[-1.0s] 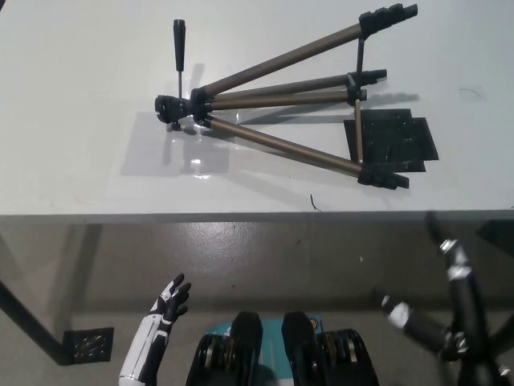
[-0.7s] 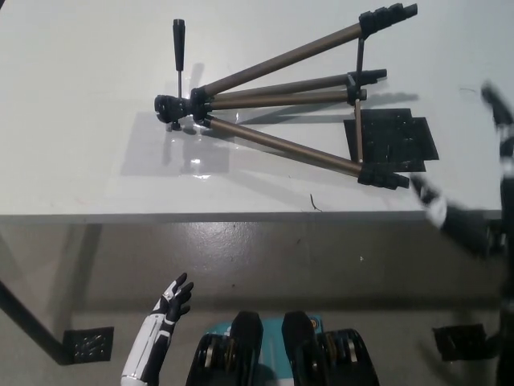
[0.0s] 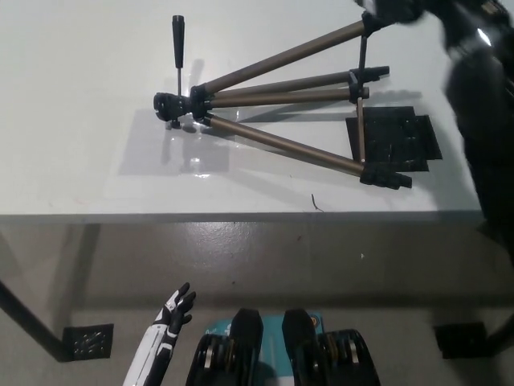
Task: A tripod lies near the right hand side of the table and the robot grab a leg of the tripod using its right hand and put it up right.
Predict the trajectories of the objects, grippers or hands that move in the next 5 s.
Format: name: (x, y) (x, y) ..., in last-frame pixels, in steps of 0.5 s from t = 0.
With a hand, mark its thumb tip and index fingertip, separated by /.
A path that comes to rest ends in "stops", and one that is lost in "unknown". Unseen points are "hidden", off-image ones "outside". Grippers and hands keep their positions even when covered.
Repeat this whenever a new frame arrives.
bronze and black tripod: (294, 96) (294, 96) (295, 96) (301, 96) (308, 92) (313, 93) (311, 49) (286, 5) (273, 11) (275, 37) (270, 43)
left robot hand: (190, 318)/(188, 284) (189, 322)/(186, 290) (187, 328)/(185, 296) (187, 331)/(185, 298) (188, 331)/(185, 299) (189, 332)/(187, 300) (190, 334)/(188, 301) (193, 336)/(192, 304) (197, 338)/(197, 306) stops
right robot hand: (354, 0)/(385, 0) (309, 17)/(327, 0) (304, 42)/(310, 2) (331, 74)/(313, 17) (342, 71)/(327, 40) (350, 73)/(335, 48) (357, 43)/(354, 22) (335, 9)/(344, 0) (328, 27)/(330, 21) (316, 85)/(313, 66) (307, 93)/(317, 62)

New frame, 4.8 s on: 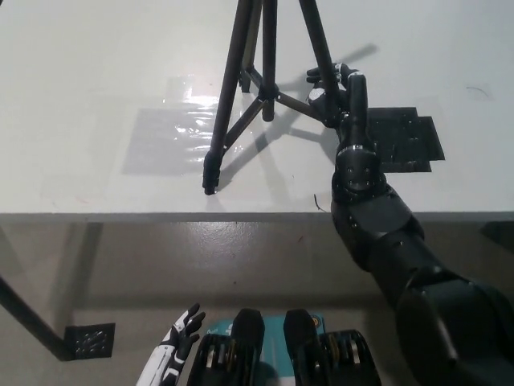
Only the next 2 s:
right robot hand: (311, 95)/(308, 73) (300, 90)/(337, 41) (320, 58)/(361, 2) (339, 212)/(381, 138) (353, 335)/(398, 248)

